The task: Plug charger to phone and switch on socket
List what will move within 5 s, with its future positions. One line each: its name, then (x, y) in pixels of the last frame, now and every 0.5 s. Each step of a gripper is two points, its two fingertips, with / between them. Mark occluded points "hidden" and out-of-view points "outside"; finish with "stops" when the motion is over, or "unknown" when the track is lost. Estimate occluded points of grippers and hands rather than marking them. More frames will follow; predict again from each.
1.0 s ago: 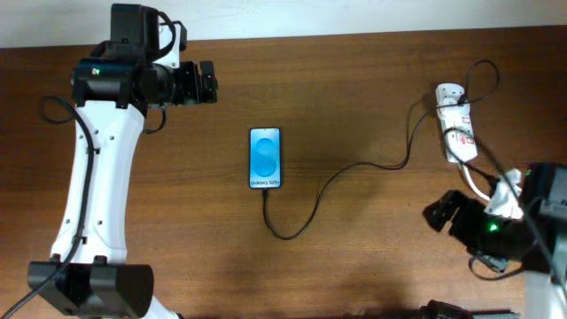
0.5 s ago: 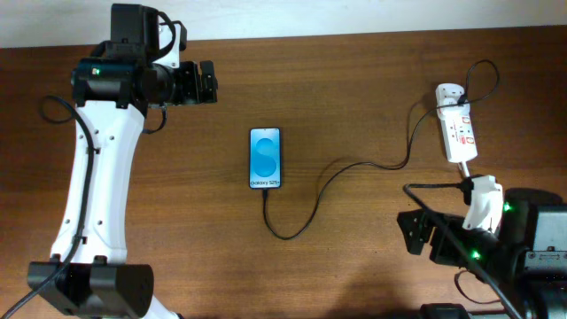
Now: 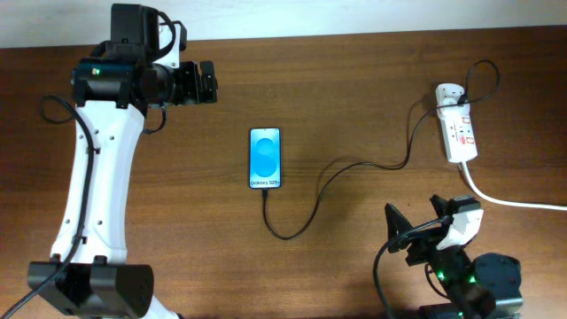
robot's left gripper: (170, 90)/(216, 85) (170, 90)/(215, 85) (170, 90)/(215, 85) (170, 90)/(215, 85) (170, 90)/(215, 85) (164, 105)/(211, 101) (153, 191)/(203, 188) (156, 194)/(203, 195) (157, 202)/(202, 202) (152, 203)/(198, 203) (152, 203)/(198, 203)
robot's right gripper: (389, 204)/(432, 196) (392, 189)/(438, 181) (391, 193)/(436, 188) stops

